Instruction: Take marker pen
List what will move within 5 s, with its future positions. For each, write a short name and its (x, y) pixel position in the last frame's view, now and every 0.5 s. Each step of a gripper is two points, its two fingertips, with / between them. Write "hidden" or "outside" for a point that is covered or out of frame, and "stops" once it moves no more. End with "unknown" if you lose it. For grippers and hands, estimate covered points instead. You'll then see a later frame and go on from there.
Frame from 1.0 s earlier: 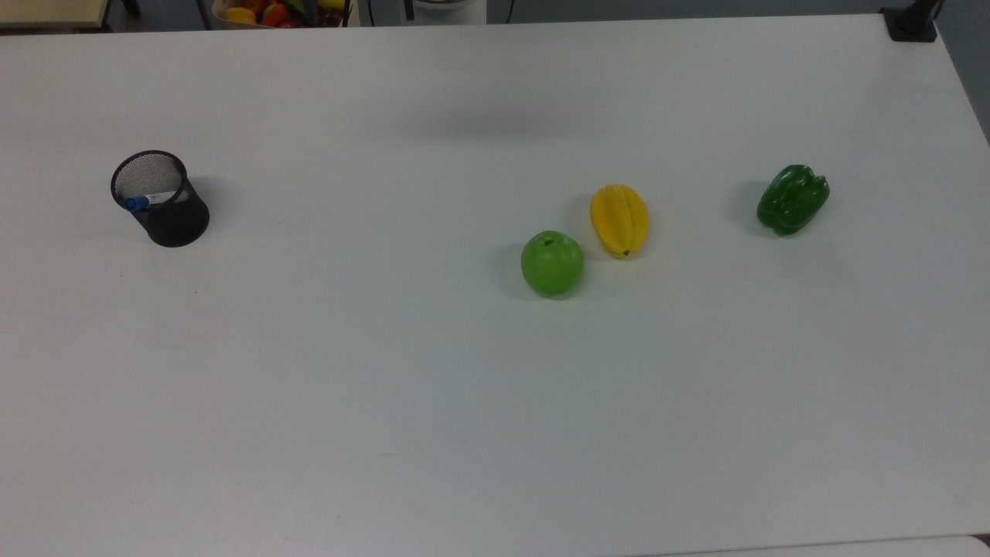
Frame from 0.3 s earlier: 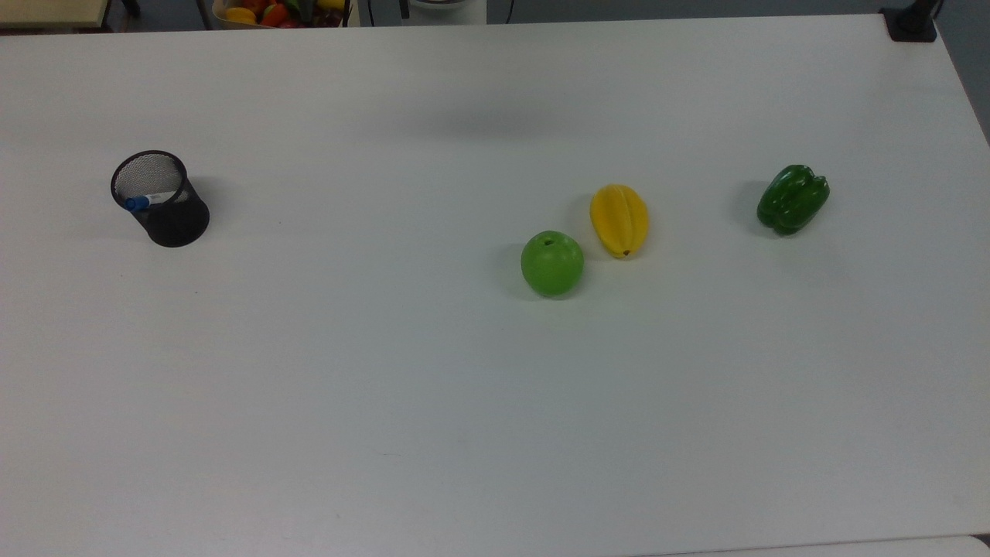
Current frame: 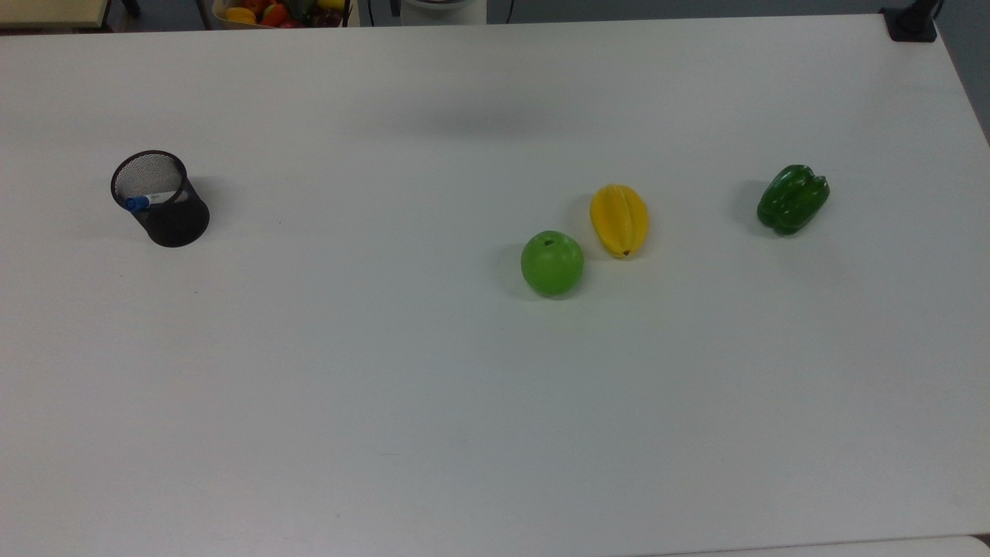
white marker pen with blue cap: (156, 200) (156, 200) (156, 200) (156, 200) (156, 200) (156, 200) (155, 201) (155, 200) (127, 165) (119, 92) (240, 40)
gripper: (302, 14)/(391, 13) (227, 12)/(316, 18) (111, 61)/(193, 81) (82, 128)/(157, 153) (99, 183)/(166, 206) (119, 200)/(165, 215) (131, 216)/(148, 222) (131, 217)/(145, 221) (101, 184)/(116, 189) (84, 100)/(100, 105) (210, 49)/(226, 50)

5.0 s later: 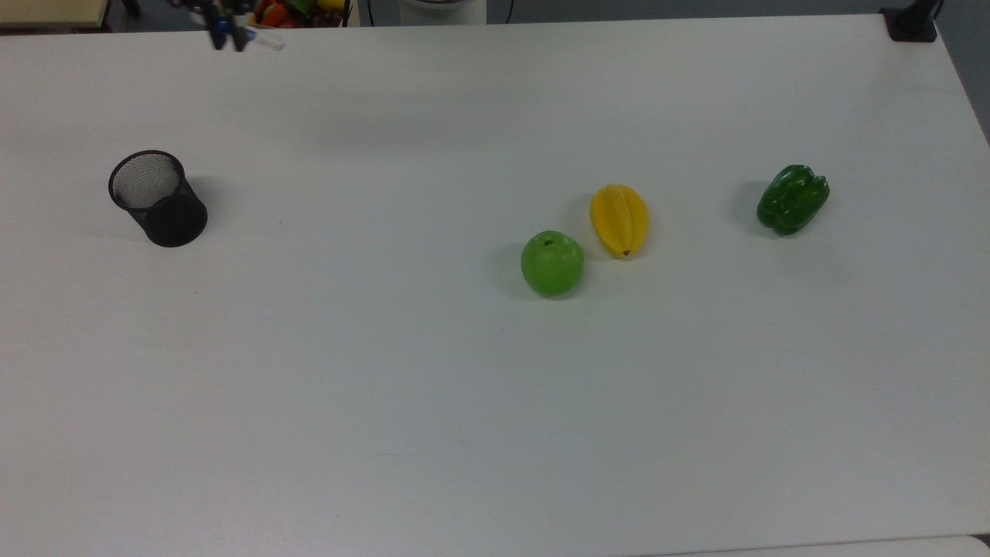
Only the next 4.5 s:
white marker pen with blue cap: (251, 36) (365, 40) (433, 87) (426, 127) (421, 146) (416, 155) stops
gripper: (224, 48)/(240, 49) (348, 59)/(363, 59) (430, 121)/(444, 120) (424, 172)/(437, 172) (419, 189)/(431, 189) (415, 195)/(434, 195) (398, 193)/(451, 192) (376, 157)/(446, 159) (376, 56)/(454, 70) outside/(480, 4)

